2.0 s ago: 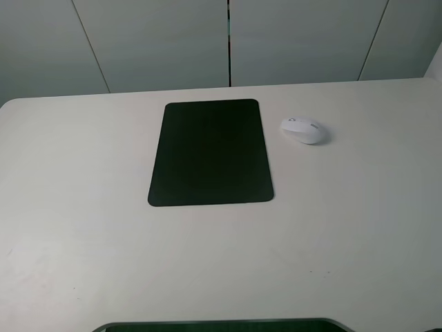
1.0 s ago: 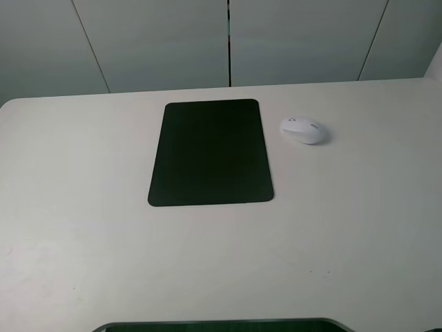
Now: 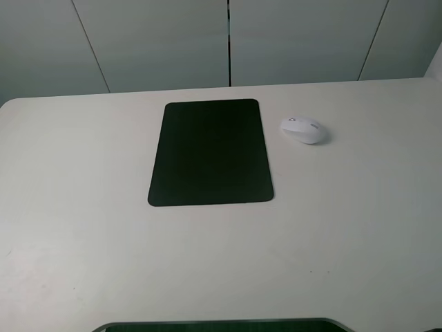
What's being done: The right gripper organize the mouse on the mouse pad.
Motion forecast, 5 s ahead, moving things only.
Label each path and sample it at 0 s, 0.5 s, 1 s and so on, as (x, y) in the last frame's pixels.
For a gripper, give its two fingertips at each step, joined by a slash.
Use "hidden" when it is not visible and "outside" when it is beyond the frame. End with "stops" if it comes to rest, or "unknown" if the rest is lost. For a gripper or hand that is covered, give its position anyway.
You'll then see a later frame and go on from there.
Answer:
white computer mouse: (303, 131) (303, 131) (303, 131) (303, 131) (303, 131) (303, 131) (303, 131) (303, 130) (303, 129) (300, 108) (253, 119)
right gripper: outside (389, 89)/(421, 72) (324, 106)/(361, 88) (297, 124)/(325, 102) (297, 132)/(319, 109) (297, 137)/(317, 114) (295, 143)/(316, 119) (298, 140)/(311, 123) (298, 139)/(310, 122) (287, 114)/(313, 103) (238, 123)/(268, 120)

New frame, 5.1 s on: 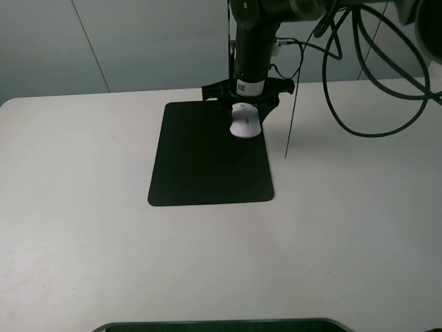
white computer mouse: (245, 120) (226, 134) (221, 140) stops
right gripper: (230, 124)/(261, 123) (211, 136)/(242, 134) (205, 141)/(236, 140) (200, 141)/(240, 139) (245, 128)/(299, 125) (353, 108)/(410, 106) (404, 100)/(441, 98) outside outside outside outside

